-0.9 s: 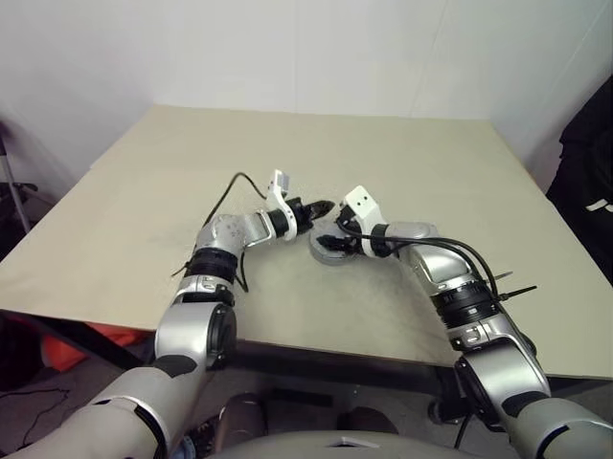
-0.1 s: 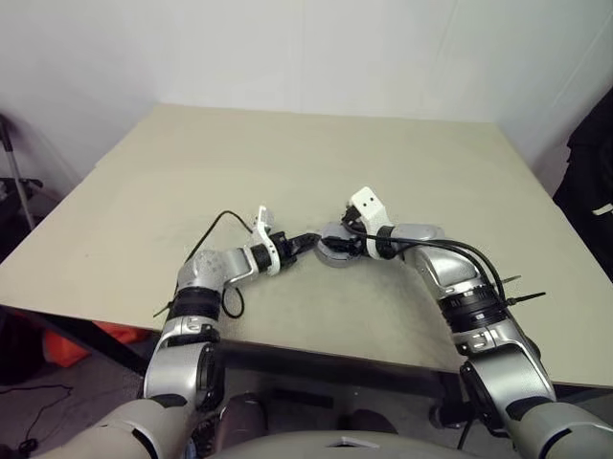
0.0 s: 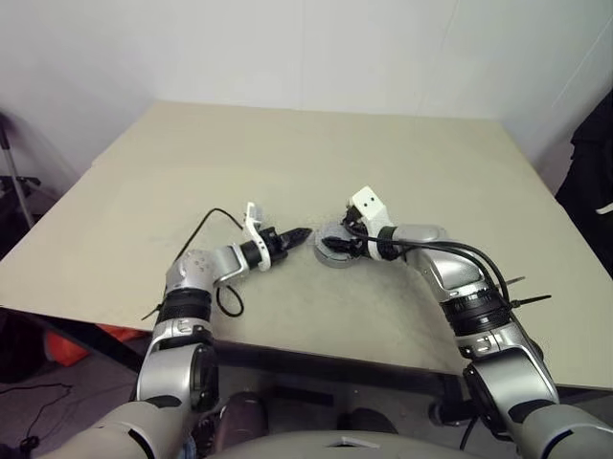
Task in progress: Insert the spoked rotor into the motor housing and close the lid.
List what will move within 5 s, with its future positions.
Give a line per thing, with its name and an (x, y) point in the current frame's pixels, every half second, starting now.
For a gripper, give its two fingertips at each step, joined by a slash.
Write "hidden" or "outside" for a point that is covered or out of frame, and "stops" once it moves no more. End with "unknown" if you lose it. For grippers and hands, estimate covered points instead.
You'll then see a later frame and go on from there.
gray round lid: (338, 241) (342, 242) (344, 244) (343, 246) (344, 247) (347, 246) (348, 245) (338, 244) (328, 240) (321, 238) (321, 237)
gray motor housing: (338, 249) (342, 250) (344, 253) (343, 254) (344, 254) (346, 253) (347, 253) (338, 252) (328, 248) (321, 246) (321, 245)
left gripper: (312, 229)/(308, 236) (304, 236)/(300, 242) (306, 238)/(301, 244) (327, 234)/(322, 240) (338, 234)/(333, 239) (338, 232)/(332, 239) (337, 231)/(331, 238) (329, 228)/(324, 235) (320, 224)/(316, 231) (314, 220)/(310, 227) (314, 217)/(310, 224)
right gripper: (321, 240)/(341, 223) (325, 243)/(344, 225) (327, 247)/(346, 227) (327, 248)/(344, 229) (327, 249)/(345, 230) (345, 257)/(367, 238) (377, 258)/(380, 263) (349, 249)/(355, 258) (327, 233)/(337, 252) (311, 231)/(322, 250) (315, 230)/(322, 248)

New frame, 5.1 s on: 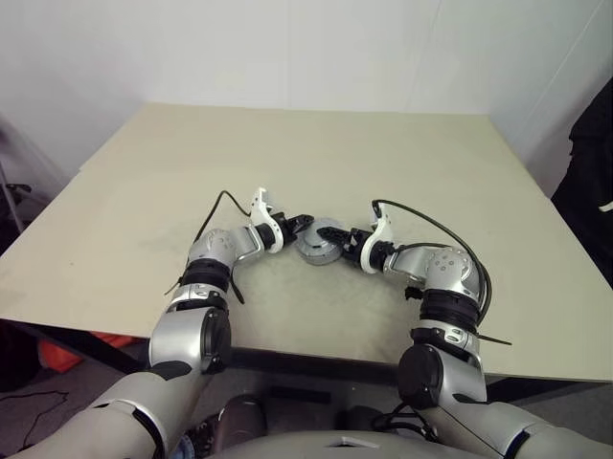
gray round lid: (321, 237) (317, 207) (304, 193) (296, 186) (297, 188) (278, 203) (204, 216) (189, 219) (209, 212) (201, 214) (197, 216)
gray motor housing: (321, 245) (317, 215) (304, 202) (297, 194) (297, 197) (279, 210) (205, 223) (191, 227) (211, 220) (203, 222) (199, 223)
left gripper: (314, 217)/(310, 224) (290, 204)/(286, 211) (281, 186)/(285, 208) (284, 174)/(290, 203) (293, 180)/(294, 201) (276, 195)/(276, 214) (201, 208)/(204, 225) (147, 199)/(151, 225) (207, 169)/(183, 178) (267, 196)/(242, 187) (301, 226)/(277, 209)
right gripper: (316, 230)/(322, 248) (316, 197)/(322, 216) (302, 183)/(309, 202) (294, 174)/(301, 194) (299, 172)/(307, 192) (312, 165)/(328, 187) (326, 182)/(343, 198) (317, 192)/(335, 208) (341, 179)/(370, 172) (359, 209)/(386, 193) (373, 230)/(398, 210)

